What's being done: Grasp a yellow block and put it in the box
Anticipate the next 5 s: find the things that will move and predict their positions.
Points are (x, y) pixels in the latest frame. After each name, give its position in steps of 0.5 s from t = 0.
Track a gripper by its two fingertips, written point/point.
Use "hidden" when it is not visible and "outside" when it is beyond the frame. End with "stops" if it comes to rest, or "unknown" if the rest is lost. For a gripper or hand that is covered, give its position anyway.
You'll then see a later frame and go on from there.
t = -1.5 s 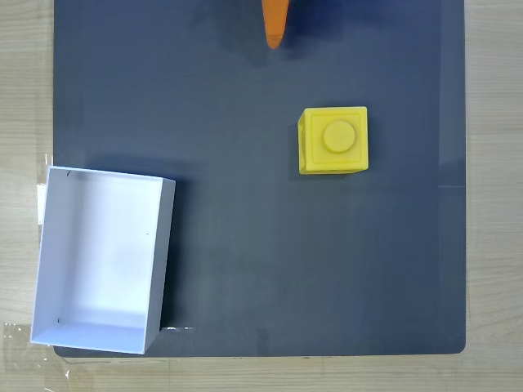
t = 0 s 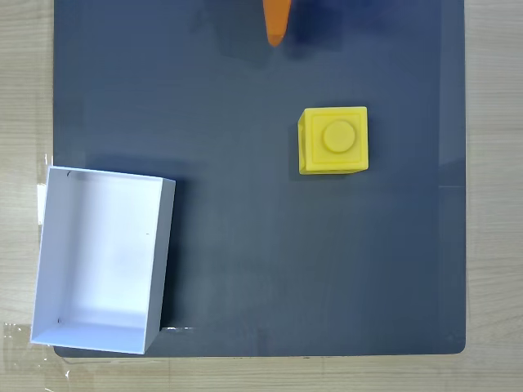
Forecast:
yellow block: (333, 140) (333, 140) (333, 140) (333, 140) (333, 140) (331, 137) (284, 220) (226, 325) (34, 315) (69, 278) (95, 277)
gripper: (278, 49)/(278, 49) (293, 92)/(293, 92) (334, 85)/(336, 90) (343, 96)/(383, 175) (330, 108)/(360, 183) (323, 114)/(338, 157) (333, 130)/(349, 172) (236, 274)/(236, 333) (47, 274)/(3, 327) (87, 256)/(61, 301) (107, 256)/(90, 304)

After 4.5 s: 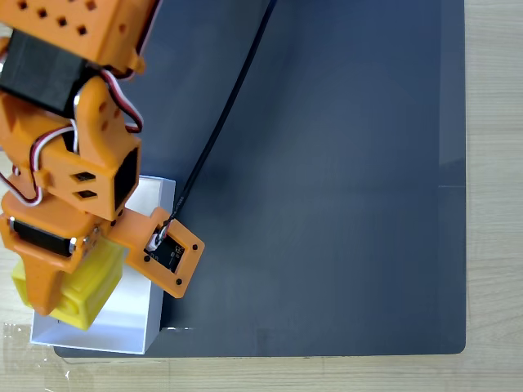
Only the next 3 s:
yellow block: (69, 278) (95, 277) (96, 281) (98, 286) stops
gripper: (87, 256)/(61, 301) (107, 256)/(90, 304) (107, 253)/(76, 338) (115, 281)/(88, 349) (226, 113)/(225, 113) (280, 53)/(281, 53) (278, 44)/(279, 45)

